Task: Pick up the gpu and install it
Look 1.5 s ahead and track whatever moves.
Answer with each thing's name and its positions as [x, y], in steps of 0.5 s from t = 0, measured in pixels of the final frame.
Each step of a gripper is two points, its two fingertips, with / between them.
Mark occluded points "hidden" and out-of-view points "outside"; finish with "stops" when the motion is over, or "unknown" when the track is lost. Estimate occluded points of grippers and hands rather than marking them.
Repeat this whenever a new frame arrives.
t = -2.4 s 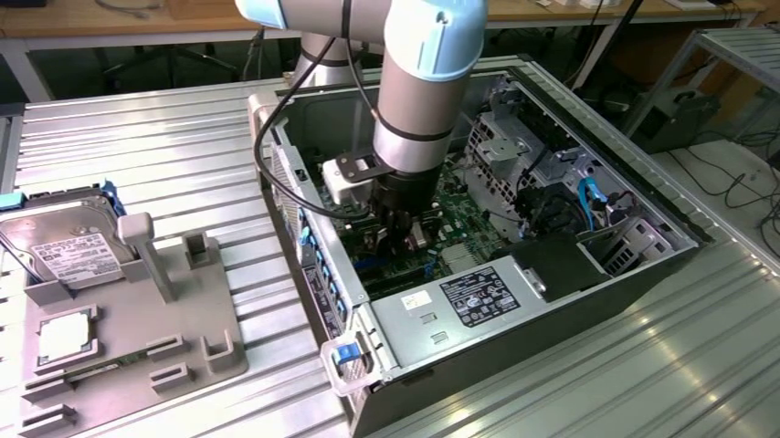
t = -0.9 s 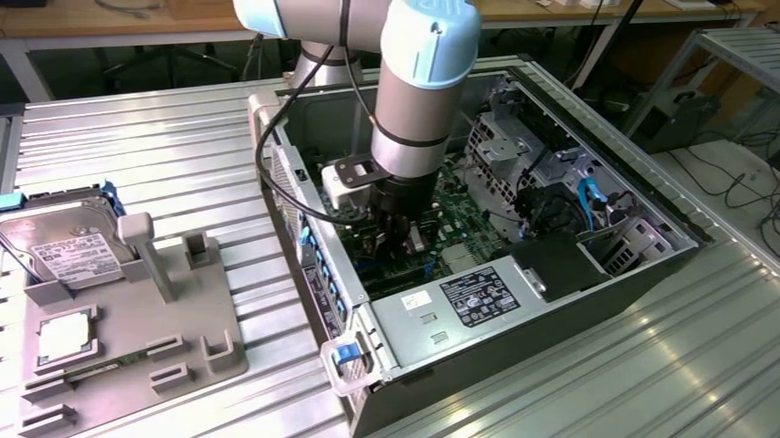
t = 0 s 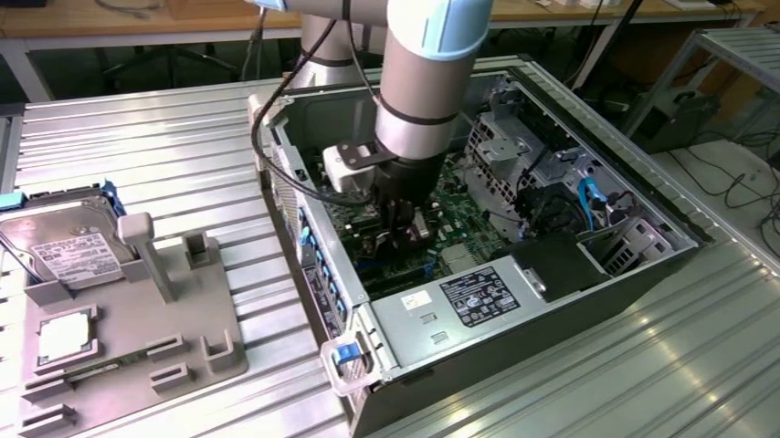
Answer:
gripper: [387, 236]/[395, 251] [390, 222]/[399, 237] [393, 213]/[402, 228] [397, 220]/[398, 221]

